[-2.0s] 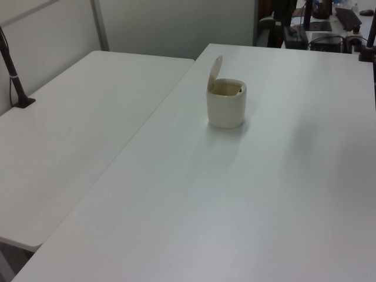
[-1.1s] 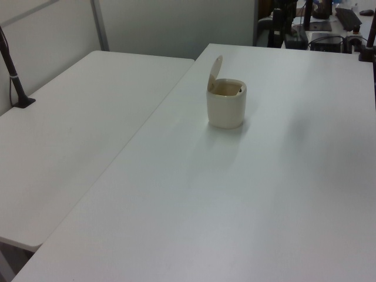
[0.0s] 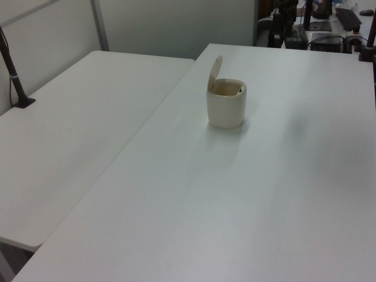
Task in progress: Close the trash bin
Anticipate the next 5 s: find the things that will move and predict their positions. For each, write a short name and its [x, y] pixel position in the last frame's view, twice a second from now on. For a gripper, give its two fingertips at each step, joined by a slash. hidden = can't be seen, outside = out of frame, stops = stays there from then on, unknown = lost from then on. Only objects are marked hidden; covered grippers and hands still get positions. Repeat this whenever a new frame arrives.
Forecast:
cream trash bin lid: [215, 73] [215, 73] [215, 73] [215, 73] [217, 74] [221, 78] [225, 85] stops
gripper: [288, 37]/[278, 45] [281, 28]/[273, 36] [248, 16]/[247, 16] [211, 36]/[211, 36] [209, 54]/[209, 54] [224, 68]/[224, 68] [230, 87]/[229, 87] [229, 90]/[229, 90] [253, 62]/[253, 63] [270, 45]/[264, 55] [279, 37]/[272, 47]

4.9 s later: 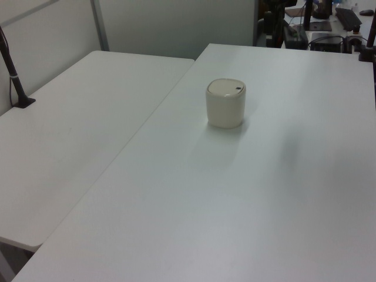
gripper: [277, 36]/[270, 46] [284, 36]/[277, 46] [287, 35]/[275, 45] [284, 35]/[272, 45] [283, 36]/[272, 46] [281, 38]/[270, 49] [277, 46]/[267, 57] stops

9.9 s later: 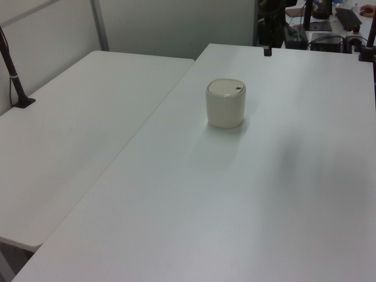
gripper: [279, 43]/[268, 56] [279, 43]/[269, 55] [279, 43]/[269, 55] [278, 46]/[268, 58] [274, 51]/[264, 64] [272, 53]/[261, 66] [268, 46]/[257, 58] [271, 53]/[262, 66] [273, 50]/[263, 63] stops

